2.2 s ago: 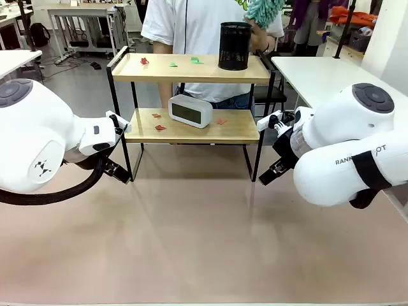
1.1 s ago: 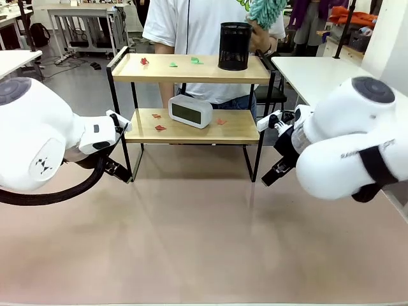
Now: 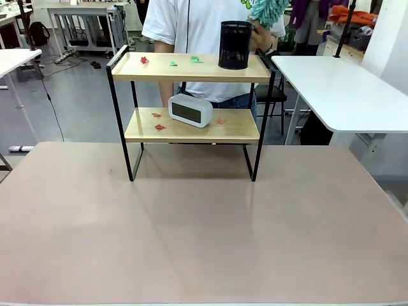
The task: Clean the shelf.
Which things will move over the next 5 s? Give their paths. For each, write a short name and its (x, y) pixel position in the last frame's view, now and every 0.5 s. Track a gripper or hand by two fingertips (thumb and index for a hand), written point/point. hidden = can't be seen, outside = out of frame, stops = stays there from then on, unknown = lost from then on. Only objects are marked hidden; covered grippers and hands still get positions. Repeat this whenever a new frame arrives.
teal microfiber duster: (269, 6) (291, 34) (312, 80) (314, 87) (313, 87) (312, 88) (311, 89) (309, 88) stops
hand on the right: (258, 24)/(250, 20) (271, 49)/(261, 52) (282, 81)/(275, 92) (287, 81)/(282, 96) (295, 73)/(285, 97) (294, 73)/(284, 98) (294, 73)/(283, 99) stops
robot's right gripper: outside outside outside outside (393, 105)/(397, 73) (383, 108)/(385, 76) (346, 105)/(340, 70) (330, 112)/(321, 79) (331, 110)/(323, 77) (326, 105)/(321, 84) (323, 101)/(320, 90)

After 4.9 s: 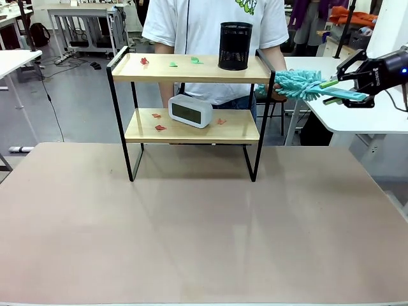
teal microfiber duster: (307, 87) (308, 87) (311, 87) (333, 68) (370, 54) (371, 80) (372, 106) (373, 122) (371, 124) stops
black mesh pen holder: (235, 46) (235, 46) (235, 46) (235, 46) (235, 46) (235, 46) (235, 46) (235, 42) (230, 27) (210, 2) (202, 2)
hand on the right: (291, 71)/(281, 96) (292, 72)/(282, 98) (299, 99)/(288, 117) (305, 110)/(281, 124) outside outside outside (223, 28)/(227, 17) (218, 24)/(249, 15) (212, 7)/(211, 1) (202, 8)/(201, 2)
robot's right gripper: (323, 103)/(320, 88) (321, 98)/(320, 94) (322, 98)/(321, 94) (349, 90)/(347, 87) outside outside outside outside stops

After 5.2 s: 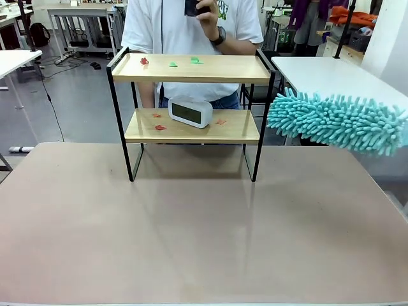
teal microfiber duster: (369, 127) (376, 89) (335, 65) (311, 28) (303, 22) (302, 21) (280, 43) (245, 46) (210, 48) (186, 55) (191, 69)
black mesh pen holder: (198, 2) (205, 1) (218, 1) (215, 0) (216, 0) (223, 0) (226, 0) stops
red paper scrap: (144, 61) (144, 61) (144, 61) (144, 61) (144, 61) (144, 61) (144, 61) (144, 61) (144, 61) (125, 66) (99, 117)
green paper scrap: (173, 64) (173, 64) (173, 64) (173, 64) (173, 64) (173, 64) (173, 64) (173, 64) (172, 64) (141, 71) (138, 163)
green paper scrap: (196, 61) (196, 61) (196, 61) (196, 61) (196, 61) (196, 61) (196, 61) (181, 61) (167, 61) (134, 68) (164, 153)
hand on the right: (198, 9)/(197, 2) (206, 3)/(205, 1) (218, 4)/(217, 1) outside outside (224, 4)/(228, 1) (227, 3)/(226, 0) stops
robot's right gripper: outside outside outside (347, 52)/(345, 51) (342, 45)/(340, 43) (329, 44)/(326, 42) (301, 66)/(297, 65) (266, 75)/(262, 74) (233, 68)/(229, 67) (218, 77)/(214, 76) (245, 84)/(244, 83)

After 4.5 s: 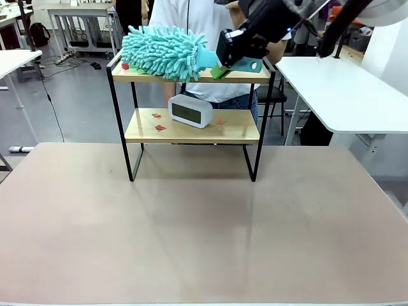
teal microfiber duster: (186, 55) (191, 69) (200, 87) (210, 76) (308, 64) (371, 71) (377, 90) (379, 88) (379, 88) (379, 88) (384, 93)
black mesh pen holder: (226, 0) (227, 0) (227, 1) (227, 1) (227, 1) (230, 6) (235, 26) (236, 45) stops
white digital clock: (190, 111) (190, 111) (190, 111) (190, 111) (190, 111) (190, 111) (190, 111) (190, 111) (190, 111) (189, 107) (196, 54)
red paper scrap: (125, 66) (99, 117) (131, 178) stops
green paper scrap: (141, 71) (138, 163) (118, 208) stops
green paper scrap: (134, 68) (164, 153) (170, 199) stops
hand on the right: (228, 3)/(227, 0) (228, 4)/(228, 1) (228, 5)/(228, 1) (228, 5)/(228, 1) (229, 5)/(228, 1) (225, 4)/(238, 1) (219, 16)/(254, 12) (216, 48)/(244, 43) (209, 75)/(210, 80) (201, 92)/(184, 105) (205, 47)/(194, 51)
robot's right gripper: (218, 77)/(214, 76) (245, 84)/(244, 83) (261, 99)/(260, 97) (276, 89)/(276, 87) (384, 66)/(386, 62) outside outside outside stops

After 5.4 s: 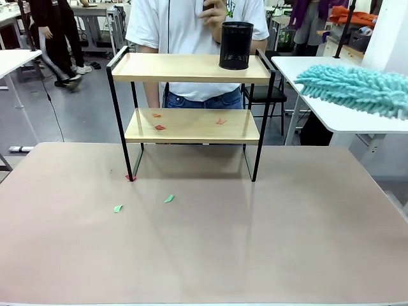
teal microfiber duster: (389, 98) (369, 131) (346, 134) (327, 108) (316, 118) (301, 114) (276, 114) (256, 120) (244, 122) (233, 123) (218, 125)
white digital clock: (204, 5) (204, 7) (204, 6) (209, 3) (211, 2) (206, 2) (211, 1) hidden hidden hidden hidden
hand on the right: (211, 6)/(204, 3) (211, 6)/(203, 7) (212, 5)/(204, 7) (215, 5)/(208, 2) (217, 4)/(210, 1) (213, 3)/(205, 1) (218, 3)/(210, 4) (221, 2)/(213, 5) (220, 2)/(211, 3) stops
robot's right gripper: outside outside (405, 166)/(405, 164) (376, 140)/(375, 138) (366, 147)/(365, 145) (335, 138)/(332, 137) (292, 144)/(288, 143) (276, 143)/(273, 143) (262, 154)/(258, 154) (252, 153)/(248, 152) (237, 151)/(234, 151)

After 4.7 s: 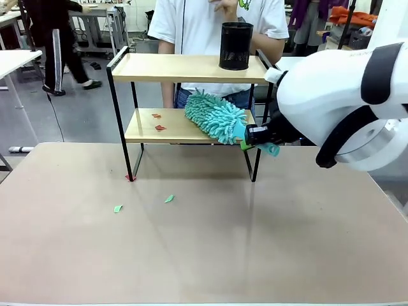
teal microfiber duster: (228, 123) (211, 126) (195, 126) (186, 131) (183, 133) (218, 134) (276, 135) (334, 137) (356, 136) (355, 135) (323, 130)
orange paper scrap: (156, 115) (156, 115) (149, 115) hidden hidden (145, 116) stops
red paper scrap: (160, 128) (160, 128) (158, 128) (146, 141) (128, 181) (127, 185) stops
robot's right gripper: (246, 148)/(242, 148) (231, 152)/(228, 152) (217, 151)/(214, 151) (207, 155)/(203, 156) (215, 157)/(212, 156) (242, 158)/(240, 157) (381, 168)/(383, 164) outside outside outside (399, 152)/(401, 147)

